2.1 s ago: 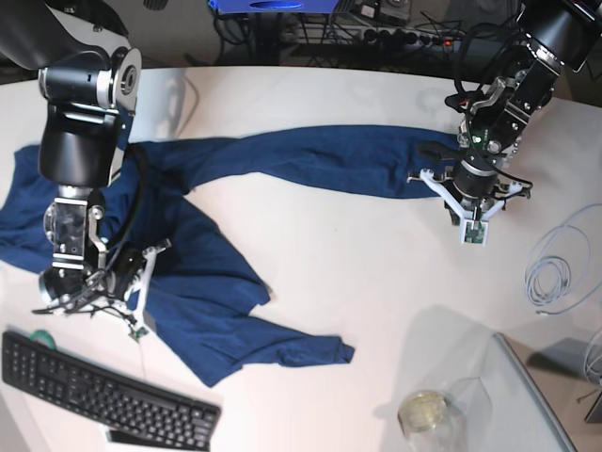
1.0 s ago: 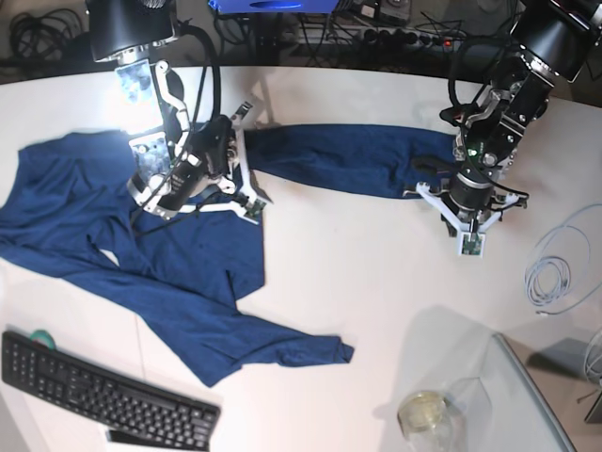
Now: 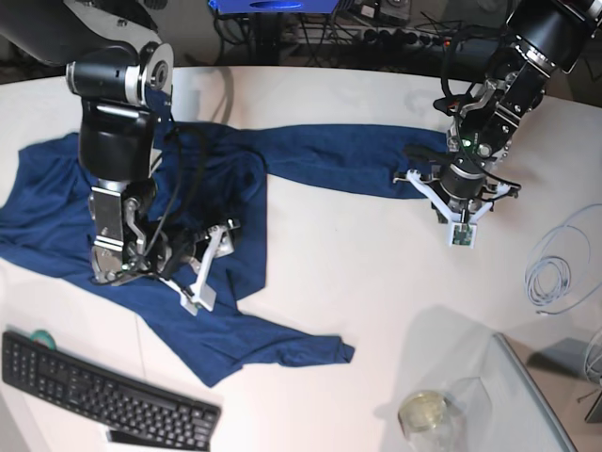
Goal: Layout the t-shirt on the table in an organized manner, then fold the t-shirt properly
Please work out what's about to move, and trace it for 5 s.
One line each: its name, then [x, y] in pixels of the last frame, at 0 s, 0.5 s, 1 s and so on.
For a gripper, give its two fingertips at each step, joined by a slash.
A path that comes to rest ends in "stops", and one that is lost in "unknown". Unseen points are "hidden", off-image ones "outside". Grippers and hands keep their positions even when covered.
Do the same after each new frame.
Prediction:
blue long-sleeved t-shirt: [181, 226] [181, 226] [181, 226] [181, 226] [183, 226] [186, 225] [188, 225] [188, 225] [188, 225] [167, 231] [158, 239]
robot's left gripper: [446, 219]/[446, 219] [455, 210]/[455, 210] [455, 211]/[454, 211] [455, 210]/[454, 210] [455, 212]/[455, 212] [471, 224]/[471, 224] [459, 188]/[454, 188] [454, 166]/[414, 158] [417, 162]/[417, 162] [262, 270]/[261, 269] [183, 386]/[182, 386]
robot's right gripper: [238, 241]/[208, 250] [198, 255]/[169, 262] [217, 248]/[189, 252] [210, 249]/[209, 249] [247, 258]/[245, 259] [334, 219]/[317, 232] [186, 250]/[152, 263] [84, 227]/[51, 227] [85, 215]/[52, 215] [32, 195]/[4, 186] [28, 162]/[1, 154]

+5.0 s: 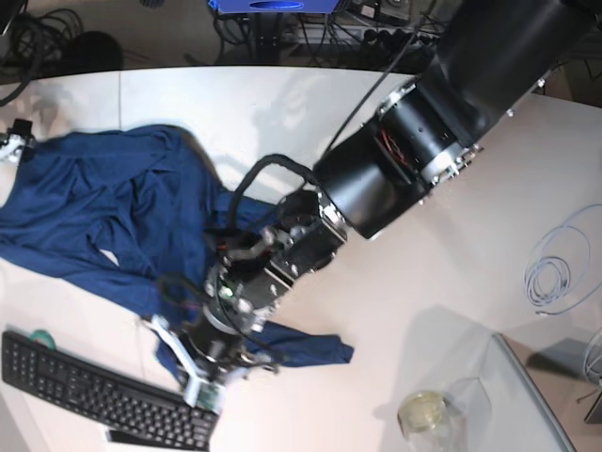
blue long-sleeved t-shirt: [158, 239] [154, 243] [154, 243] [154, 243] [154, 243] [155, 243] [181, 243] [211, 234] [214, 213] stops
robot's left gripper: [183, 386]/[182, 386] [190, 376]/[127, 346] [295, 269]/[234, 264] [352, 237]/[294, 240] [314, 228]/[313, 228] [320, 231]/[319, 231] [381, 247]/[379, 247] [444, 213]/[443, 213] [443, 177]/[442, 177] [446, 177]/[444, 177] [449, 178]/[448, 179]
robot's right gripper: [28, 162]/[1, 154] [33, 163]/[5, 155] [31, 160]/[4, 152] [29, 169]/[2, 161] [9, 173]/outside [39, 173]/[17, 151] [5, 182]/[4, 181] [1, 152]/outside [32, 112]/[31, 110] [20, 194]/outside [25, 217]/[12, 211]

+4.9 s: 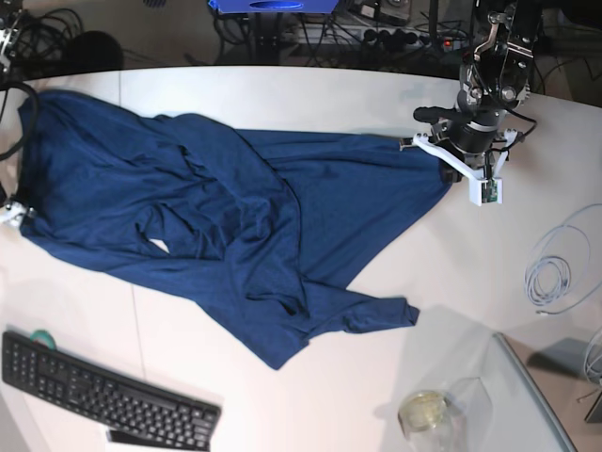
blue long-sleeved t-shirt: [214, 213] [218, 217] [222, 221] [224, 223] [224, 223] [224, 223] [224, 223] [224, 221] stops
robot's left gripper: [448, 178]/[447, 178] [461, 184]/[460, 184] [465, 195]/[463, 196] [466, 196]/[464, 196] [463, 193]/[462, 193] [464, 193]/[462, 193] [463, 190]/[462, 190] [459, 172]/[457, 172] [458, 172]/[457, 172] [459, 177]/[457, 177] [462, 199]/[460, 199]
robot's right gripper: [28, 223]/[4, 210] [3, 258]/[1, 257] [5, 276]/outside [44, 192]/[15, 175] [45, 162]/[20, 143] [50, 177]/[26, 159] [97, 228]/[58, 232] [251, 260]/[215, 274] [271, 254]/[236, 265] [270, 269]/[268, 270] [267, 226]/[237, 239]

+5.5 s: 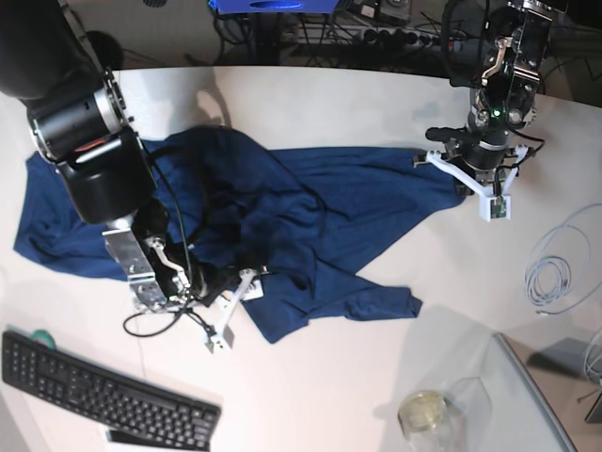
robot's left gripper: [461, 191]/[460, 191] [463, 188]/[462, 188] [464, 184]/[462, 184] [464, 185]/[463, 185] [465, 188]/[464, 188] [450, 286]/[449, 286] [349, 355]/[347, 355] [406, 364]/[405, 365] [439, 327]/[438, 328] [442, 299]/[441, 300] [448, 283]/[446, 284]
robot's right gripper: [259, 291]/[220, 299] [298, 266]/[266, 284] [292, 280]/[288, 282] [303, 278]/[293, 284] [310, 304]/[309, 305] [279, 137]/[279, 138] [359, 154]/[359, 155] [293, 128]/[265, 155] [71, 208]/[37, 202] [49, 200]/[27, 179] [59, 167]/[55, 165]

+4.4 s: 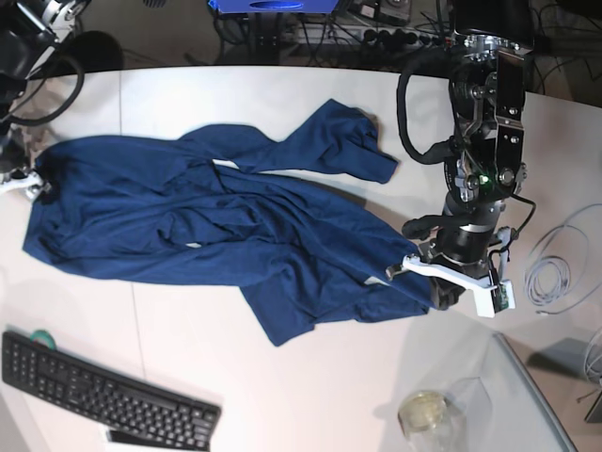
blue long-sleeved t-shirt: [223, 219] [224, 219] [227, 215] [240, 210] [237, 206] [225, 206] [181, 231] [168, 246] [161, 229] [167, 256] [177, 290]
robot's left gripper: [442, 303]/[440, 303] [446, 285]/[444, 285] [477, 271]/[475, 272] [522, 244]/[521, 245] [522, 230]/[521, 230] [500, 254]/[499, 255] [461, 374]/[459, 374] [457, 377]/[456, 378] [406, 368]/[404, 368] [414, 427]/[412, 428] outside
robot's right gripper: [47, 202]/[25, 180] [65, 176]/[45, 162] [12, 186]/[11, 185] outside outside outside outside outside outside outside outside

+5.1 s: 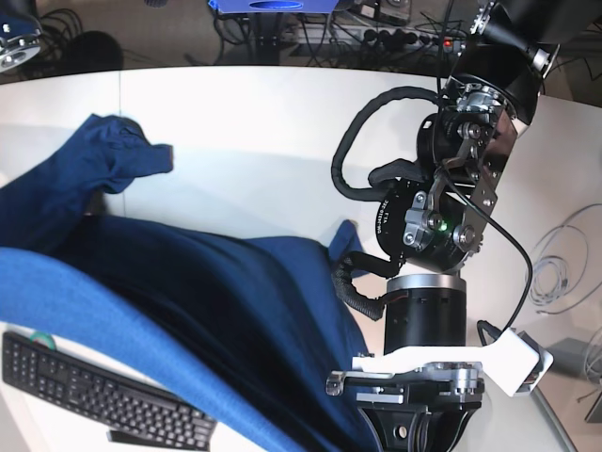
blue long-sleeved t-shirt: [179, 297] [212, 287] [218, 291] [222, 292] [225, 292] [227, 292] [229, 298] [230, 306] [232, 310] [233, 312] [235, 314]
robot's left gripper: outside outside outside [476, 430]/outside [504, 280]/[447, 303] [501, 213]/[442, 227] [526, 220]/[465, 227] [520, 214]/[460, 222] [515, 210]/[455, 218] [502, 201]/[444, 212] [416, 249]/[357, 250]
robot's right gripper: outside outside [16, 409]/[15, 409] [39, 383]/outside [85, 252]/[32, 262] [134, 164]/[82, 175] [106, 231]/[103, 231] outside [91, 342]/[37, 346] [127, 289]/[81, 278] [121, 283]/[118, 282]

